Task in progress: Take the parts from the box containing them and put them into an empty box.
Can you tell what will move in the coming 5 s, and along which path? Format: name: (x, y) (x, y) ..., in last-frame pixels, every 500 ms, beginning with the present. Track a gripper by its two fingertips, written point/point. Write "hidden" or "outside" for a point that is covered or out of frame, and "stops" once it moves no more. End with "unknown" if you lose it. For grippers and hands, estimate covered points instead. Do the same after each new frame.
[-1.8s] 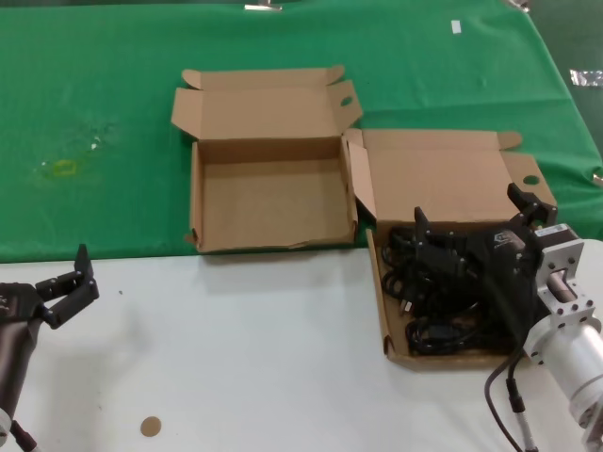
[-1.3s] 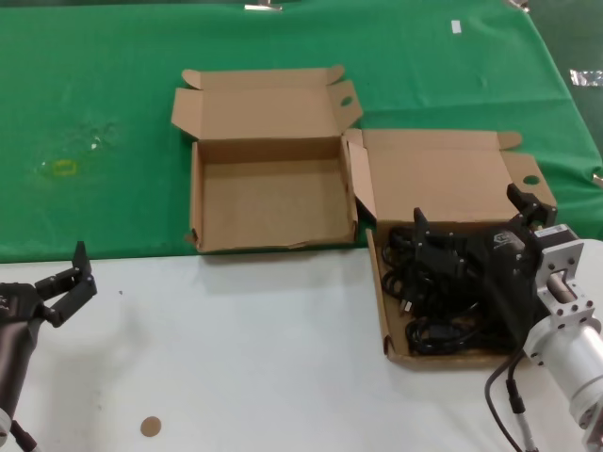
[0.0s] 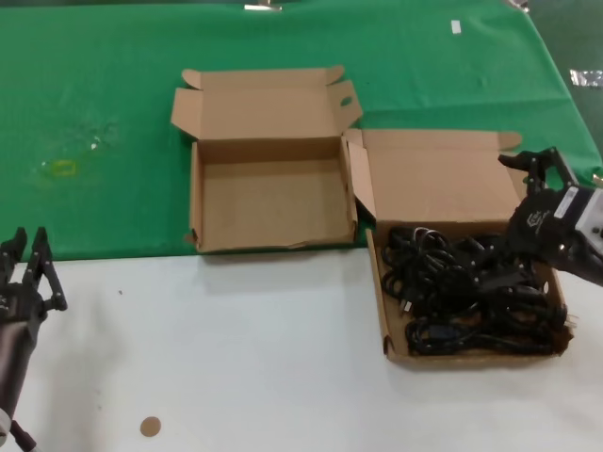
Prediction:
bundled black power cord: (488, 282) (488, 282) (488, 282) (488, 282) (489, 282) (491, 280) (485, 268) (430, 211) (333, 165) (266, 161) (262, 170)
robot's right gripper: (454, 249)/(504, 163) (464, 287)/(486, 192) (476, 308)/(482, 215) (479, 300)/(482, 214) (471, 302)/(469, 235) (465, 289)/(464, 250) (462, 274)/(462, 259) (422, 204)/(422, 190) (311, 163)/(311, 149) (232, 157)/(232, 143) (241, 175)/(241, 162)

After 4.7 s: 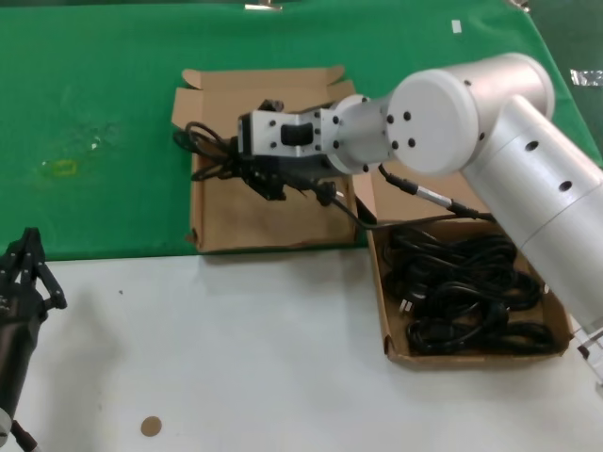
bundled black power cord: (253, 165) (268, 174) (267, 183) (267, 191) (267, 200) stops
robot's left gripper: (32, 234)/(40, 233) (32, 234)/(40, 233) (32, 234)/(40, 233) (32, 234)/(40, 233) (32, 234)/(40, 233) (27, 235)/(45, 234) (13, 238)/(58, 235) outside/(76, 240) outside/(83, 244) stops
robot's right gripper: (231, 166)/(230, 153) (246, 176)/(246, 163) (248, 171)/(247, 155) (256, 172)/(255, 138) (265, 182)/(267, 113) (251, 198)/(263, 113) (242, 204)/(278, 118) (265, 198)/(324, 125) (318, 196)/(394, 142) (393, 205)/(480, 174) (421, 212)/(511, 189)

